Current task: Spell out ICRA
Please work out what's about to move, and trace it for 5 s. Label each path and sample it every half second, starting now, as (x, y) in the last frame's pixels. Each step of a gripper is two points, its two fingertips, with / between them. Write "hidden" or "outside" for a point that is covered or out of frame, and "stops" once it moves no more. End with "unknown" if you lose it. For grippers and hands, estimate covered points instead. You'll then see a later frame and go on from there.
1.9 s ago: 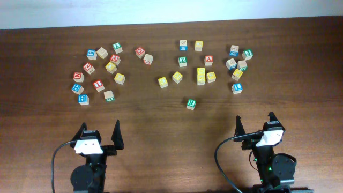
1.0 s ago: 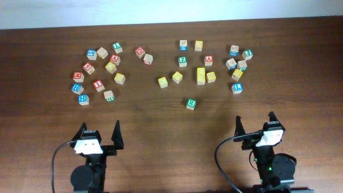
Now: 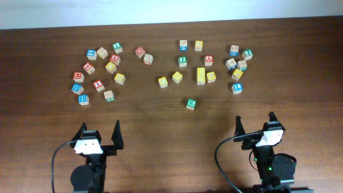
red letter I block: (99, 85) hidden hidden (99, 85) (99, 85) (99, 85) (99, 85) (98, 86) (99, 86) (128, 96) (146, 111)
robot's left gripper: (86, 124)/(115, 122) (102, 114)/(132, 126) (106, 82)/(136, 103) (80, 78)/(108, 68) (84, 84)/(105, 75) (93, 91)/(109, 84) (92, 89)/(103, 84) (96, 90)/(101, 87) (96, 89)/(101, 86) (123, 93)/(127, 90) (147, 116)/(152, 115)

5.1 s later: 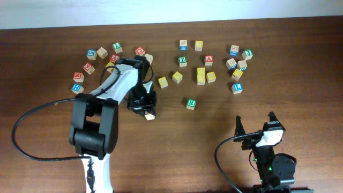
red letter I block: (150, 115) (163, 117) stops
robot's left gripper: (148, 116)/(153, 116) (161, 119)/(167, 119) (160, 120)/(166, 119) (157, 120)/(169, 119) (133, 79)/(153, 75) (117, 77)/(141, 67) (152, 80)/(173, 75) (153, 85)/(169, 82) (158, 85)/(165, 83) (159, 84)/(165, 83) (165, 84)/(170, 83)

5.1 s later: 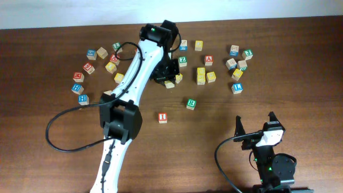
yellow letter C block: (169, 83) (179, 92) (185, 115) hidden hidden hidden (178, 118) stops
robot's left gripper: (168, 84)/(174, 83) (170, 83)/(176, 83) (177, 115)/(182, 115) (178, 116)/(184, 116) (174, 120)/(181, 119) (173, 118)/(183, 118) (88, 95)/(114, 78) (68, 104)/(93, 83) stops
robot's right gripper: (238, 117)/(265, 114) (238, 117)/(265, 114) (238, 117)/(265, 114) (238, 117)/(265, 114) (238, 117)/(265, 114) (238, 117)/(265, 114) (237, 116)/(264, 111) (247, 116)/(266, 100) (181, 91)/(206, 91) (183, 99)/(203, 106) (187, 102)/(196, 105)

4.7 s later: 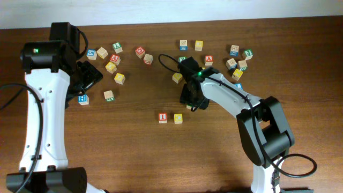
green letter R block: (191, 104) (191, 104) (189, 114) (188, 120) (188, 118) stops
robot's right gripper: (186, 101)/(197, 105) (188, 103)/(194, 105) (192, 118)/(197, 118) (183, 119)/(188, 118) (185, 117)/(190, 116) (182, 117)/(191, 117) (184, 67)/(202, 69) (204, 49)/(221, 49) (203, 56)/(216, 56) (207, 60)/(211, 60) (215, 60)/(219, 60)

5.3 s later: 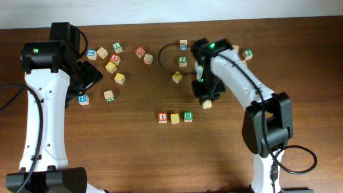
red letter A block: (207, 103) (203, 112) (201, 113) (200, 116) (200, 116) (200, 116) (200, 116) (200, 116) (200, 116) (199, 116) (195, 117)
robot's left gripper: (68, 104)/(93, 84) (68, 104)/(93, 84) (68, 104)/(93, 84) (68, 104)/(93, 84) (68, 104)/(93, 84) (85, 94)/(107, 77) (130, 115)/(133, 114) (145, 117)/(145, 117) (156, 118)/(156, 118) (157, 120)/(157, 120) (159, 121)/(159, 121)
robot's right gripper: (204, 98)/(208, 98) (198, 113)/(203, 112) (198, 113)/(204, 113) (194, 116)/(203, 116) (219, 83)/(238, 84) (251, 89)/(252, 89) (239, 107)/(239, 107) (216, 110)/(216, 110) (206, 114)/(206, 114) (205, 115)/(205, 115) (200, 115)/(200, 115)

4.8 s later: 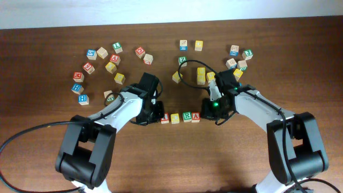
robot's left gripper: (158, 120)/(158, 120) (160, 122)/(160, 122) (162, 122)/(162, 122) (157, 125)/(158, 125) (153, 106)/(153, 106) (153, 108)/(153, 108) (153, 108)/(153, 108) (155, 109)/(155, 109) (164, 110)/(164, 110) (165, 108)/(165, 108) (153, 123)/(153, 123)
robot's right gripper: (201, 116)/(201, 116) (199, 114)/(199, 114) (196, 116)/(196, 116) (199, 117)/(200, 117) (195, 131)/(195, 131) (193, 128)/(193, 128) (191, 127)/(191, 127) (196, 126)/(196, 126) (217, 117)/(217, 117) (217, 116)/(217, 116) (203, 115)/(203, 115)

